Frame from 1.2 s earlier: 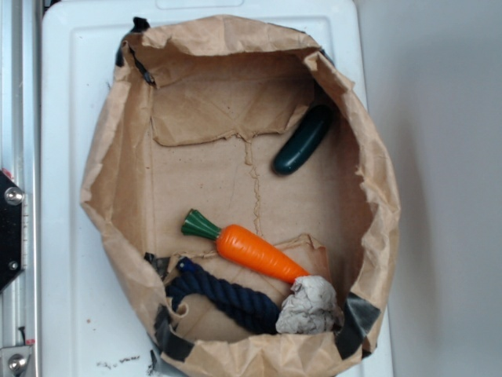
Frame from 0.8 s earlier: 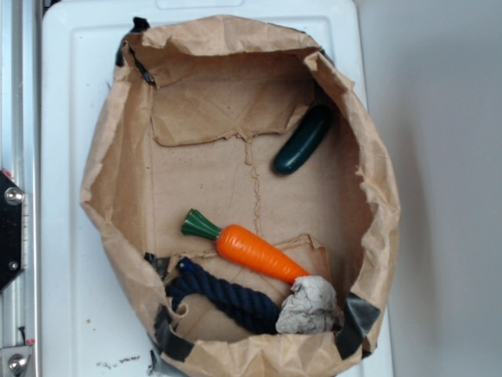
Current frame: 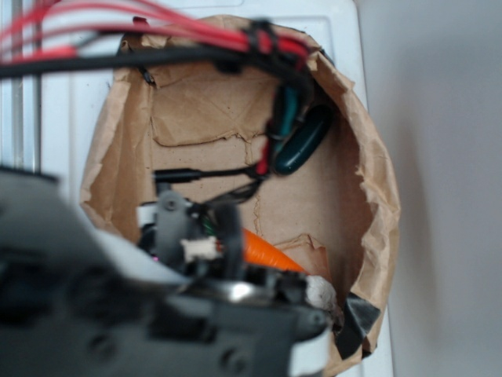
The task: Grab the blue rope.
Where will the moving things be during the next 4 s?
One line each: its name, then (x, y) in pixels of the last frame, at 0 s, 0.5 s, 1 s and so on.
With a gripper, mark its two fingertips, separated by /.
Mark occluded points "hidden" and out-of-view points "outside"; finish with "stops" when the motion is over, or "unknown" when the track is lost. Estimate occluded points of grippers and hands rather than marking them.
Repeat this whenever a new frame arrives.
blue rope: hidden (224, 297) hidden hidden hidden hidden (239, 287) (239, 257) (227, 208)
orange toy carrot: (247, 249) (247, 249) hidden hidden hidden (277, 226) (282, 217) stops
crumpled paper ball: (309, 308) (309, 308) (306, 308) hidden hidden hidden hidden hidden (278, 288)
black robot gripper: (180, 287)/(180, 373) (243, 188)/(246, 273) (237, 224)/(238, 304) (239, 247)/(235, 320) (254, 262)/(247, 317) (258, 276)/(254, 305) (247, 275)/(246, 298) (252, 238)/(251, 262) (245, 185)/(245, 210)

